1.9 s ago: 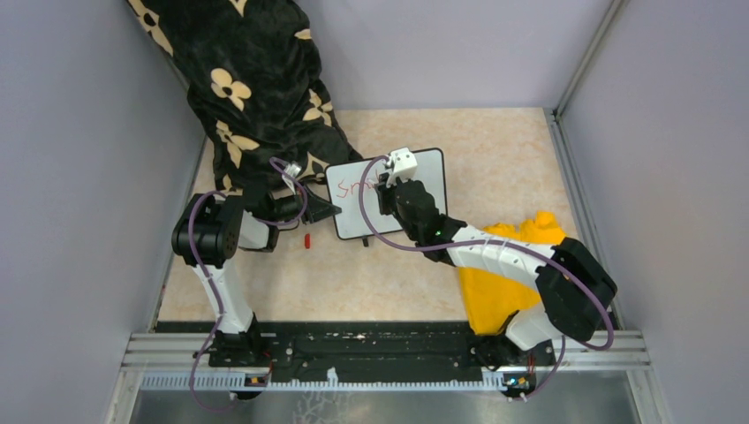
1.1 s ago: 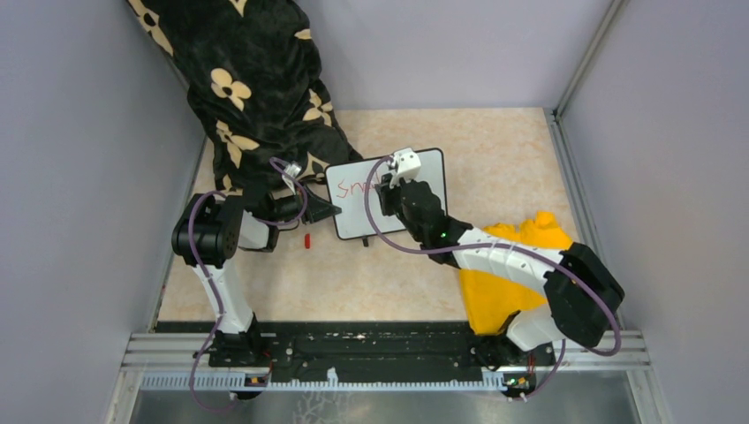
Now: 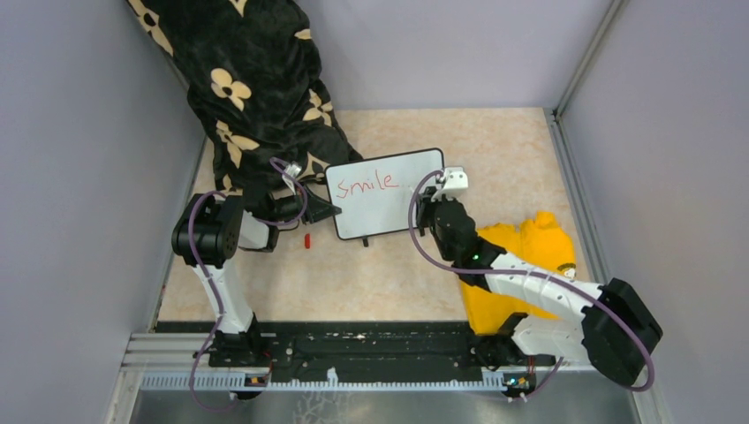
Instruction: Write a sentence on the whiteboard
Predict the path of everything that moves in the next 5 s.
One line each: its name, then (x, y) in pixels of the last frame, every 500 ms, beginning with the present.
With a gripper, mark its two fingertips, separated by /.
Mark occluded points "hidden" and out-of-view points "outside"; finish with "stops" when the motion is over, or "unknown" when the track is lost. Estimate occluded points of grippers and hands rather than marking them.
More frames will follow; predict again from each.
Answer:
red marker pen: (421, 197) (417, 197) (414, 196) (411, 195) (401, 205) (376, 226) (357, 224) stops
robot's right gripper: (418, 194)/(421, 194) (413, 193)/(417, 193) (412, 191)/(416, 191) (409, 198)/(412, 197) (402, 197)/(406, 196) (369, 234)/(372, 232) (359, 227)/(362, 226) (357, 225)/(360, 223) (359, 221)/(362, 220) (356, 222)/(360, 220) (354, 225)/(357, 224)

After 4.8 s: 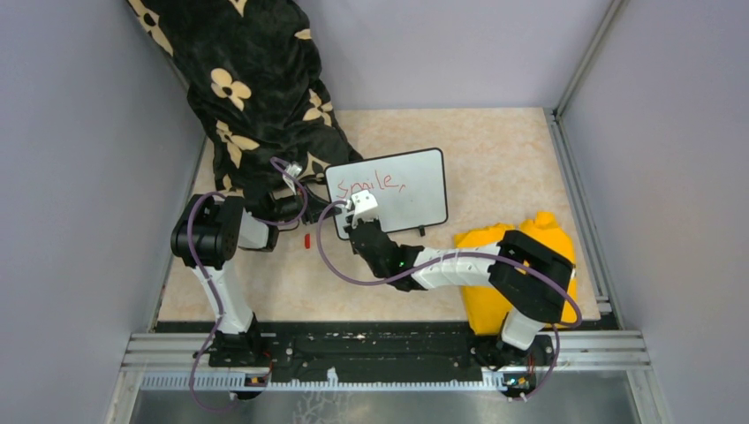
red marker pen: (350, 220) (356, 224) (361, 224) (365, 219) (369, 214) (370, 213) (368, 215) (367, 217) (370, 223) (374, 222) (369, 219)
robot's right gripper: (353, 224)/(356, 223) (359, 229)/(362, 228) (363, 232)/(366, 231) (357, 234)/(360, 232) (367, 217)/(370, 216) (368, 214)/(371, 213) (365, 218)/(369, 217) (366, 221)/(370, 220) (370, 228)/(373, 227) (371, 227)/(374, 225) (363, 223)/(366, 222)

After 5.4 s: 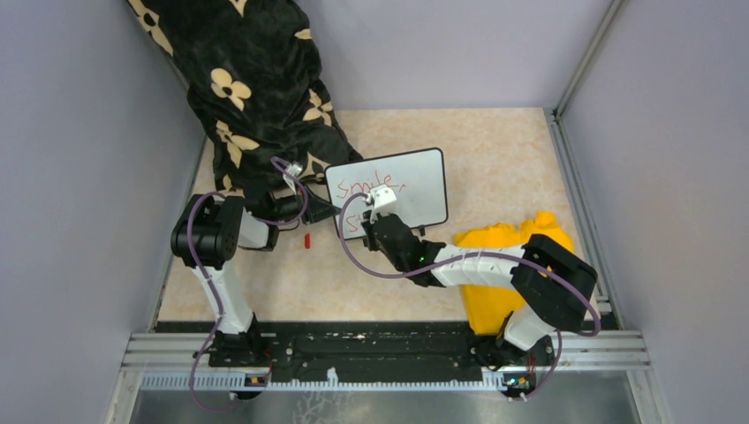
red marker pen: (367, 217) (373, 218) (378, 219) (381, 218) (379, 216) (378, 220) (379, 221) (379, 217) (378, 214) (381, 217) (386, 215)
robot's right gripper: (365, 223)/(368, 222) (367, 223)/(370, 222) (375, 224)/(379, 222) (379, 222)/(382, 221) (377, 219)/(380, 218) (374, 223)/(377, 222) (378, 227)/(381, 226) (378, 223)/(381, 221) (377, 220)/(380, 218) (381, 224)/(384, 222) (384, 219)/(387, 218)

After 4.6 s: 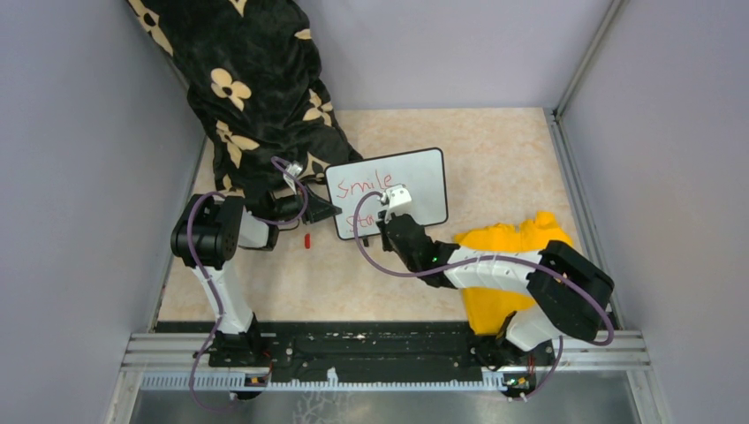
red marker pen: (383, 218) (386, 214) (385, 211) (387, 213) (392, 210) (395, 208) (394, 208) (395, 219) (389, 221) (396, 218) (412, 210)
robot's right gripper: (381, 224)/(384, 223) (384, 218)/(388, 217) (383, 215)/(387, 214) (386, 219)/(389, 218) (390, 220)/(394, 219) (392, 212)/(395, 211) (391, 214)/(394, 213) (393, 224)/(396, 224) (385, 230)/(389, 229) (390, 223)/(393, 222) (410, 211)/(413, 210)

